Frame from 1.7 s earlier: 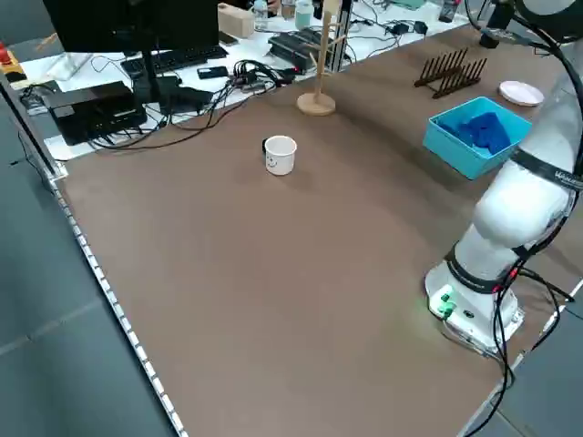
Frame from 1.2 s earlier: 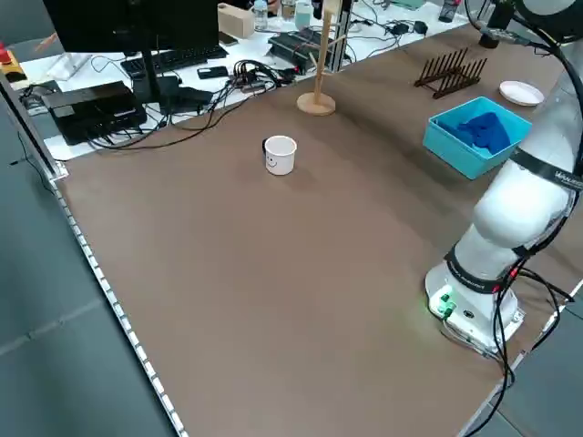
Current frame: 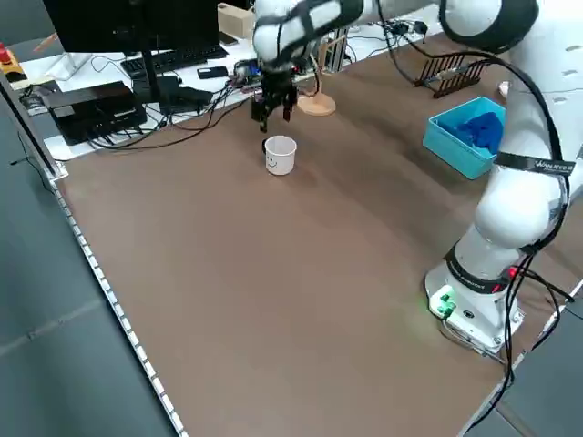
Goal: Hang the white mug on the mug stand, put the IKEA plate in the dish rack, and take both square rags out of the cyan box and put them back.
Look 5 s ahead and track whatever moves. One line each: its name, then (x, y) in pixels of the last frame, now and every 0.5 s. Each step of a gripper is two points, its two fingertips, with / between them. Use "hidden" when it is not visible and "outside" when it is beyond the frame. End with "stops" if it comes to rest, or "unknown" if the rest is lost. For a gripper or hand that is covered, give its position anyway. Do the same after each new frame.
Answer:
white mug: (280, 155) (280, 156) (284, 139) (291, 109) (297, 79) (302, 70) (306, 67) stops
left gripper: (264, 131)/(287, 121) (266, 155)/(283, 144) (271, 146)/(284, 135) (278, 114)/(287, 106) (285, 83)/(291, 77) (289, 73)/(295, 68) (293, 69)/(298, 64) (296, 65)/(303, 61) (295, 61)/(308, 59) (295, 58)/(313, 57) (295, 52)/(319, 50)

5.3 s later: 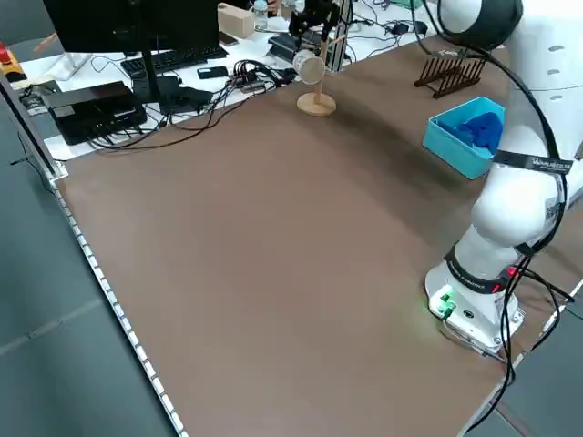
blue rag with grey edging: (457, 135) (457, 135) (457, 135) (457, 135) (460, 136) (462, 137) (459, 127) (449, 120) (414, 122) (378, 123) (358, 148)
left gripper: (297, 47)/(323, 42) (347, 67)/(371, 62) (397, 86)/(418, 82) (446, 106)/(465, 102) (453, 120)/(466, 118) (460, 134)/(467, 134) (458, 116)/(463, 116) (449, 101)/(452, 102) (411, 101)/(414, 102) (373, 101)/(377, 102) (346, 134)/(349, 134)

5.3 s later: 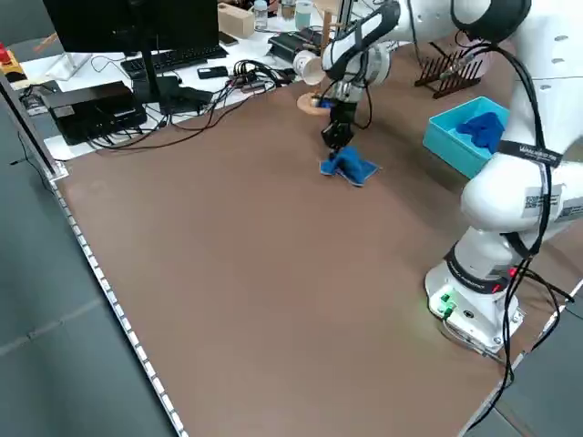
blue rag with grey edging: (349, 167) (314, 188) (278, 210) (277, 207) (298, 188) (319, 179) (340, 176) (328, 189) (295, 214) (276, 220) (277, 200)
left gripper: (331, 158)/(334, 158) (291, 178)/(295, 178) (252, 198)/(255, 198) (257, 193)/(261, 193) (293, 172)/(296, 172) (317, 163)/(320, 163) (333, 161)/(337, 161) (315, 176)/(319, 176) (274, 203)/(278, 203) (255, 205)/(258, 205) (267, 171)/(271, 171)

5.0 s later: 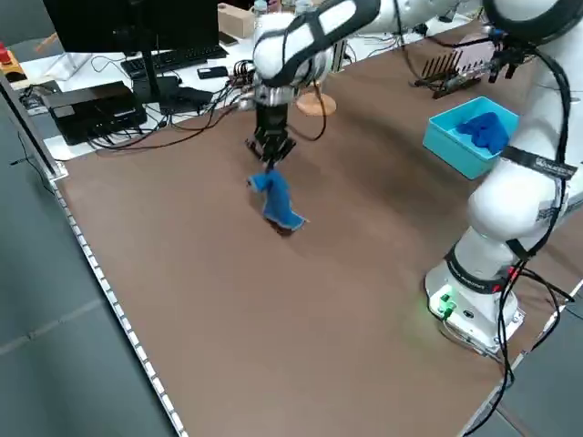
blue rag with grey edging: (277, 200) (324, 162) (372, 124) (419, 86) (448, 96) (458, 110) (454, 128) (454, 130) stops
deep blue rag: (486, 132) (486, 133) (486, 133) (486, 134) (492, 114) (501, 86) (512, 53) (510, 65) (508, 77) (510, 83) (517, 81)
left gripper: (267, 171)/(271, 171) (317, 134)/(321, 135) (368, 98)/(371, 98) (418, 61)/(422, 62) (447, 73)/(451, 74) (457, 90)/(461, 91) (453, 112)/(458, 112) outside outside outside outside
right gripper: (492, 82)/(508, 78) (489, 97)/(501, 95) (486, 112)/(494, 111) (484, 127)/(487, 127) (492, 96)/(496, 97) (502, 65)/(505, 66) (512, 33)/(516, 34) (511, 46)/(515, 47) (511, 60)/(514, 61) (513, 68)/(516, 69) (519, 68)/(523, 69)

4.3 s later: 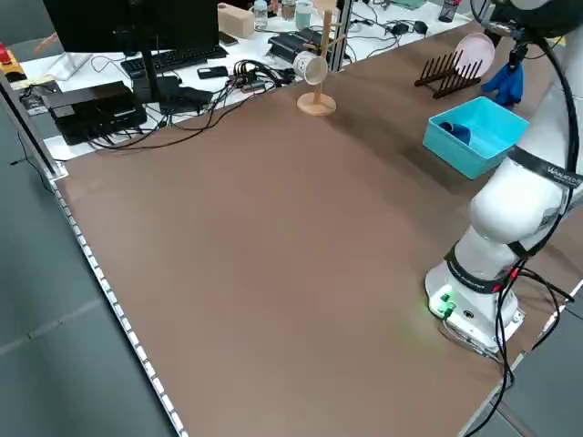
deep blue rag: (507, 84) (514, 82) (521, 80) (526, 78) (521, 73) (515, 67) (512, 68) (513, 78) (513, 90) (510, 105) (504, 117)
right gripper: (510, 68)/(514, 69) (517, 68)/(520, 69) (523, 68)/(527, 69) (527, 66)/(531, 66) (522, 56)/(526, 57) (518, 47)/(521, 48) (515, 46)/(519, 46) (515, 57)/(519, 58) (515, 70)/(519, 71) (513, 86)/(518, 87) outside

